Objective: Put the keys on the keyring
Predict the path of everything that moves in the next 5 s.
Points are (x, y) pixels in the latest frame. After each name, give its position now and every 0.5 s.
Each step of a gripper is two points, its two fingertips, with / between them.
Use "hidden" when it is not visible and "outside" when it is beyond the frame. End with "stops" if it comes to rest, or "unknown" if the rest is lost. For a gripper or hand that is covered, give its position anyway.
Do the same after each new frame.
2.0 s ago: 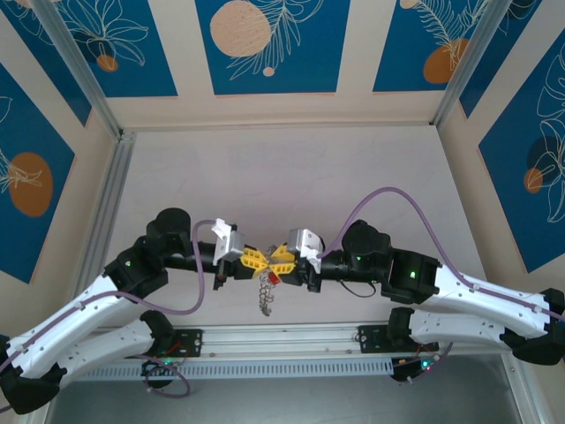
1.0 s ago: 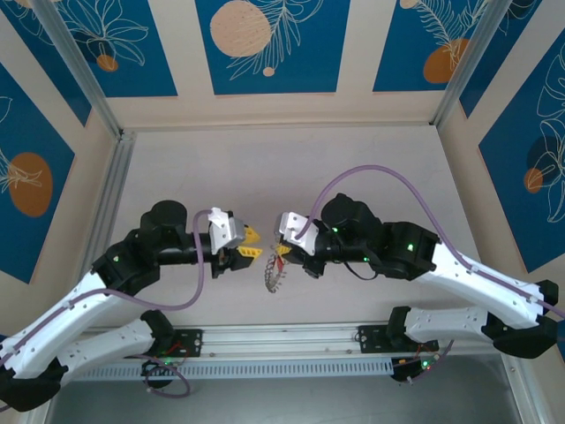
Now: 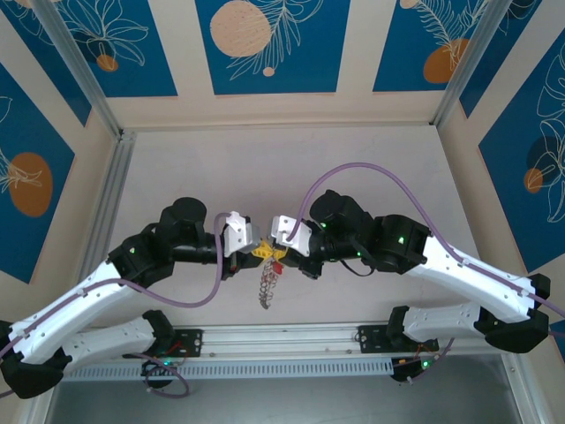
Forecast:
metal disc with keyrings: (269, 270) (270, 266) (272, 272) (272, 277) (275, 274) (277, 268) (277, 270) (273, 272) (276, 271) (278, 277) (276, 279)
second red-headed key: (275, 256) (275, 259) (277, 260) (277, 262) (277, 262) (280, 258) (281, 259) (276, 261) (277, 261) (281, 265) (285, 267)
robot's left gripper: (272, 254)/(272, 254) (269, 254)/(269, 254) (272, 255)/(272, 255) (273, 255)/(273, 255) (275, 254)/(275, 254) (277, 252)/(277, 252) (271, 243)/(272, 255) (274, 253)/(274, 259) (272, 258)/(272, 258) (279, 263)/(279, 263) (283, 263)/(283, 263)
robot's right gripper: (276, 254)/(276, 254) (274, 257)/(275, 252) (277, 260)/(278, 254) (280, 261)/(280, 257) (281, 262)/(281, 256) (280, 255)/(280, 255) (281, 256)/(281, 255) (277, 257)/(277, 256) (276, 258)/(276, 256) (282, 272)/(281, 262) (285, 271)/(285, 265)

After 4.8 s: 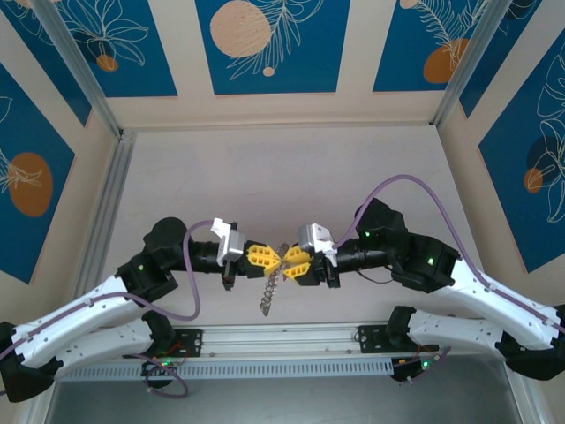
metal disc with keyrings: (275, 279) (278, 279) (280, 278) (279, 276) (276, 281) (277, 292) (281, 287) (280, 288) (279, 291) (279, 284) (284, 284)
red-headed key: (282, 276) (283, 279) (286, 276) (285, 278) (285, 280) (268, 289) (280, 286) (277, 288) (267, 292) (282, 285) (282, 284)
second red-headed key: (284, 266) (286, 270) (303, 278) (294, 277) (288, 276) (284, 278) (285, 278) (286, 279) (286, 279) (287, 289) (289, 285)
robot's left gripper: (280, 262)/(280, 262) (284, 264)/(284, 264) (275, 245)/(276, 257) (279, 258)/(278, 271) (278, 266)/(278, 266) (278, 271)/(278, 271) (282, 272)/(282, 272) (281, 271)/(281, 271) stops
robot's right gripper: (284, 273)/(283, 263) (287, 269)/(286, 268) (289, 264)/(289, 264) (285, 267)/(285, 266) (283, 270)/(283, 270) (288, 274)/(288, 270) (288, 274)/(287, 270) (287, 274)/(287, 273) (287, 276)/(287, 273) (289, 286)/(288, 277) (290, 282)/(290, 282)

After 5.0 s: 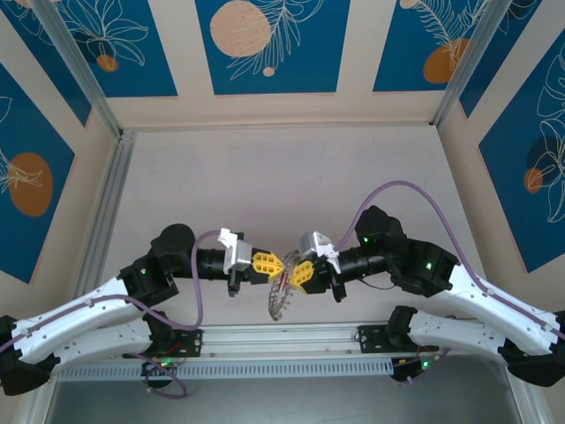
second red-headed key: (289, 285) (285, 283) (285, 283) (290, 288) (290, 288) (287, 284) (288, 278) (294, 276) (290, 270) stops
robot's right gripper: (290, 282)/(290, 282) (296, 291)/(294, 276) (296, 289)/(293, 275) (291, 282)/(290, 280) (290, 282)/(290, 281) (289, 279)/(289, 279) (293, 275)/(291, 262) (295, 270)/(296, 256) (286, 272)/(286, 260) (290, 270)/(291, 256) (292, 266)/(293, 252)

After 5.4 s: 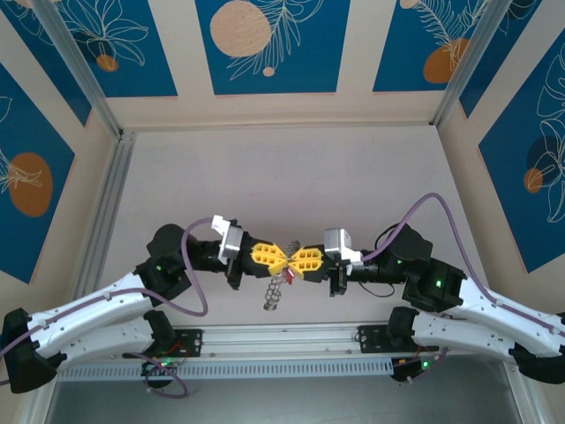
metal disc with keyrings: (282, 276) (281, 277) (277, 274) (273, 271) (269, 268) (272, 271) (276, 275) (278, 278) stops
red-headed key: (288, 276) (292, 284) (286, 277) (280, 270) (275, 263) (277, 269) (280, 274) (279, 278) (270, 278) (279, 276) (279, 276)
second red-headed key: (291, 270) (289, 271) (285, 266) (282, 261) (278, 256) (280, 259) (281, 262) (282, 265) (283, 266) stops
robot's left gripper: (286, 259)/(286, 259) (278, 246)/(277, 260) (272, 237)/(273, 253) (272, 236)/(274, 251) (275, 238)/(276, 246) (276, 245)/(277, 245) (275, 253)/(275, 253) (278, 258)/(278, 258) (278, 261)/(278, 261) (279, 261)/(279, 261) (281, 257)/(281, 257)
robot's right gripper: (288, 262)/(289, 261) (292, 255)/(292, 255) (284, 248)/(284, 247) (282, 249)/(282, 248) (278, 250)/(279, 249) (279, 250)/(279, 249) (281, 258)/(281, 254) (284, 269)/(284, 262) (285, 269)/(284, 262) (293, 270)/(293, 258) (290, 268)/(290, 252)

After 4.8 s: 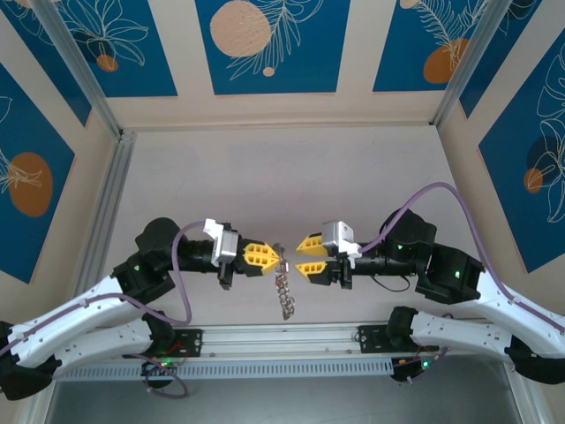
metal disc with keyrings: (282, 281) (280, 272) (291, 273) (286, 270) (286, 272) (284, 276) (282, 279) (279, 281) (280, 284) (283, 288) (285, 282)
red-headed key: (281, 280) (278, 272) (291, 270) (286, 268) (297, 271) (298, 277) (296, 280) (283, 276) (279, 279) (276, 282) (283, 275)
robot's left gripper: (278, 259)/(278, 259) (284, 255)/(284, 255) (287, 254)/(287, 254) (288, 250)/(288, 250) (287, 241)/(287, 251) (287, 257)/(287, 257) (282, 262)/(282, 262) stops
robot's right gripper: (295, 266)/(296, 251) (286, 265)/(286, 254) (291, 260)/(291, 256) (293, 257)/(293, 256) (289, 258)/(289, 258) (287, 259)/(287, 259) (296, 265)/(296, 258) (292, 269)/(292, 262) (293, 275)/(292, 260) (292, 275)/(291, 258) (291, 263)/(291, 262)

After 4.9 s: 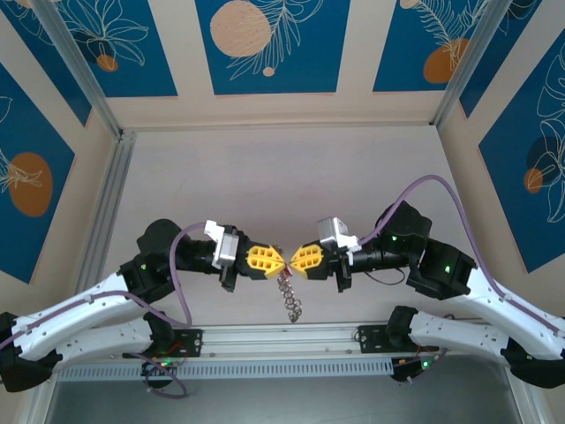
metal disc with keyrings: (285, 284) (283, 278) (287, 286) (273, 286) (267, 263) (272, 260) (280, 263) (286, 265) stops
red-headed key: (283, 276) (282, 275) (278, 282) (273, 280) (265, 263) (261, 263) (257, 266) stops
second red-headed key: (289, 269) (288, 262) (285, 262) (280, 276) (272, 259) (278, 256) (287, 256) (295, 257) stops
robot's left gripper: (283, 263)/(283, 263) (284, 263)/(284, 263) (282, 264)/(282, 264) (278, 266)/(278, 266) (275, 245)/(275, 245) (276, 238)/(276, 238) (297, 240)/(298, 241) (284, 219)/(304, 236) (200, 212)/(233, 221) (163, 208)/(196, 209) (158, 214)/(188, 212)
robot's right gripper: (290, 263)/(290, 263) (284, 261)/(284, 260) (277, 257)/(277, 256) (291, 257)/(292, 244) (304, 252)/(320, 224) (323, 226)/(352, 209) (342, 216)/(373, 209) (353, 216)/(384, 212) (351, 225)/(382, 220) (351, 207)/(380, 201) (357, 195)/(386, 194)

